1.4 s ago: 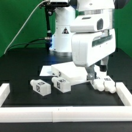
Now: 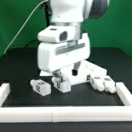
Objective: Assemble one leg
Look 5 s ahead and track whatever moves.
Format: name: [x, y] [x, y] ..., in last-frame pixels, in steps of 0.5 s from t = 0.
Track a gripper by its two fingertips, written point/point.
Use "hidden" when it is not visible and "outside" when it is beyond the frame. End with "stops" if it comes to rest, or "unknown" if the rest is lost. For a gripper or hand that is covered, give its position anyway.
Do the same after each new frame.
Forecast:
white table leg with tags: [61, 84] [61, 84] [61, 84] [61, 84] [52, 75] [37, 62] [26, 64] [20, 66] [20, 71] [21, 73] [22, 74]
gripper: [59, 82]/[72, 76] [58, 84]/[73, 78] [58, 90]/[73, 85] [62, 89]/[69, 86] [51, 75]/[58, 73] [36, 65]/[43, 64] [25, 65]/[33, 64] [16, 69]/[24, 68] [16, 76]/[24, 75] [14, 77]/[26, 75] [23, 67]/[41, 64]

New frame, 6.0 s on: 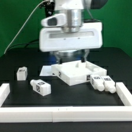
white table leg with tags: [97, 83] [97, 83] [97, 83] [97, 83] [97, 83] [97, 83] [97, 83] [97, 82] [96, 79] [75, 61] [70, 57]
gripper: [61, 64]/[80, 62] [91, 68]/[110, 66] [88, 71]/[106, 69] [90, 77]/[108, 75] [91, 76]/[108, 74] [86, 77]/[102, 75] [85, 80]/[101, 78] [90, 80]/[97, 79] [88, 77]/[95, 76] [72, 63]/[80, 62] [63, 56]/[71, 55]

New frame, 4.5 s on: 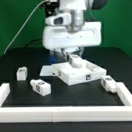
white table leg with tags: [75, 61] [70, 57] [58, 56] [47, 56] [43, 57] [41, 61] [41, 65] [38, 71] [38, 75] stops
gripper: [72, 63]/[80, 62] [63, 56]/[71, 55] [46, 54]/[54, 54] [40, 54]/[47, 53] [39, 55]/[47, 54] [37, 57]/[45, 57] [37, 62]/[44, 62] [34, 66]/[41, 65] [34, 73]/[41, 73] [33, 73]/[40, 73] [33, 71]/[49, 71]

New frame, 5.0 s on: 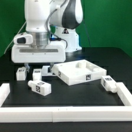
white table leg with tags: [109, 84] [109, 84] [109, 84] [109, 84] [109, 84] [109, 84] [110, 81] [112, 78] [113, 75] [116, 74] [119, 74]
gripper: [33, 71]/[49, 71] [46, 61]/[64, 60] [78, 60]/[97, 59] [79, 60]/[98, 60] [97, 71]/[116, 70] [98, 75]/[117, 73] [101, 84]/[119, 83] [105, 84]/[113, 84] [108, 76]/[116, 76] [115, 73]/[123, 73] [117, 74]/[124, 74]

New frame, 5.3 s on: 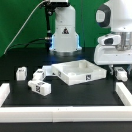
white square tabletop: [79, 72] [78, 72] [78, 72] [78, 72] [78, 72] [78, 72] [78, 72] [78, 72] [79, 72] [83, 73] [88, 75]
gripper: [116, 75]/[125, 75] [111, 67]/[128, 66] [92, 56]/[109, 54] [80, 56]/[97, 54] [75, 59]/[93, 57] [60, 61]/[78, 60] [49, 68]/[66, 67] [51, 76]/[68, 74] [56, 75]/[63, 74] [59, 72]/[61, 72] [65, 73]/[67, 73]

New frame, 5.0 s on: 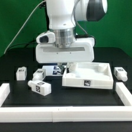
white square tabletop: [88, 75] [89, 82] [91, 88] [93, 93] [97, 97] stops
gripper: [65, 73]/[67, 73] [62, 78]/[64, 78] [64, 90]/[66, 90] [64, 90]/[66, 90] [67, 98]/[69, 98] [66, 98]/[70, 98] [54, 82]/[74, 80] [50, 72]/[72, 70] [36, 65]/[56, 65] [36, 64]/[56, 63] [17, 60]/[36, 59]

